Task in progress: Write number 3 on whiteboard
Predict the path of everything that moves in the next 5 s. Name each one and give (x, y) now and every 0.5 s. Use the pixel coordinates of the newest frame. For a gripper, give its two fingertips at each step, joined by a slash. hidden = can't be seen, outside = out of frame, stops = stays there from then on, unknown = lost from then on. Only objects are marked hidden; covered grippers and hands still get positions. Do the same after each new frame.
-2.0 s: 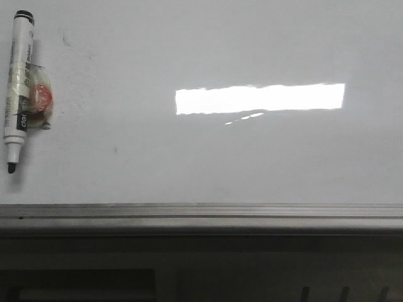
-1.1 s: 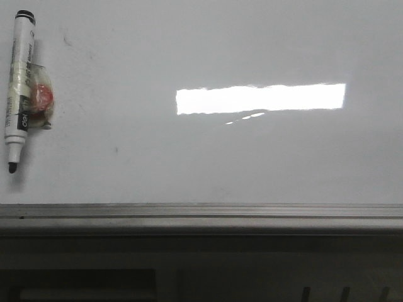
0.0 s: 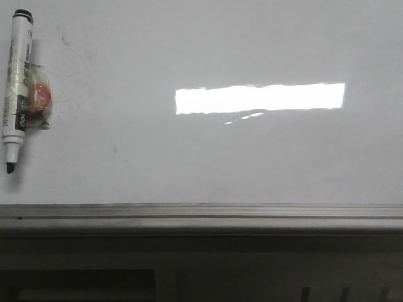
white marker with taped red magnet: (22, 93) (22, 93) (22, 93) (22, 93) (23, 91) (27, 86) (42, 60) (80, 22) (101, 32) (111, 43) (110, 46)
left gripper: outside outside outside outside (19, 105)/(4, 93) (28, 117)/(10, 106) (46, 106)/(26, 96) (71, 80)/(49, 60) (77, 96)/(58, 65) (88, 108)/(68, 70) (84, 110)/(65, 70)
right gripper: outside outside outside outside outside outside outside outside (184, 7)/(227, 5) (102, 36)/(150, 25) (105, 35)/(137, 28)

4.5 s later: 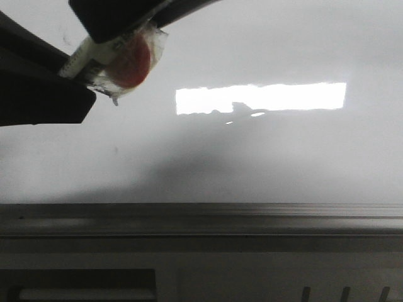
white marker with taped red magnet: (111, 43) (110, 46) (85, 8) (115, 2) (137, 14) (136, 51) (135, 88) (116, 33) (74, 16) (59, 15) (54, 14)
left gripper: (88, 108)/(68, 70) (84, 110)/(65, 70) outside outside outside outside outside (22, 28)/(0, 13) (72, 71)/(29, 25) (77, 81)/(37, 44) (67, 80)/(38, 63)
right gripper: (102, 36)/(150, 25) (105, 35)/(137, 28) outside outside outside outside (120, 79)/(151, 73) outside outside outside outside

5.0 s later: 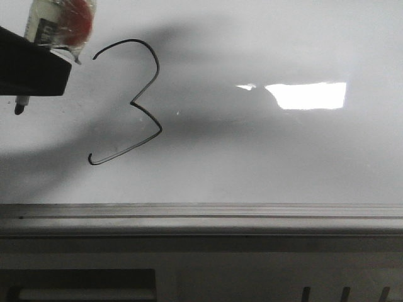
white marker with taped red magnet: (54, 14) (35, 86) (45, 91) stops
left gripper: (67, 80)/(38, 63) (53, 132)/(28, 129) (61, 131)/(33, 135) outside outside outside outside outside outside outside outside

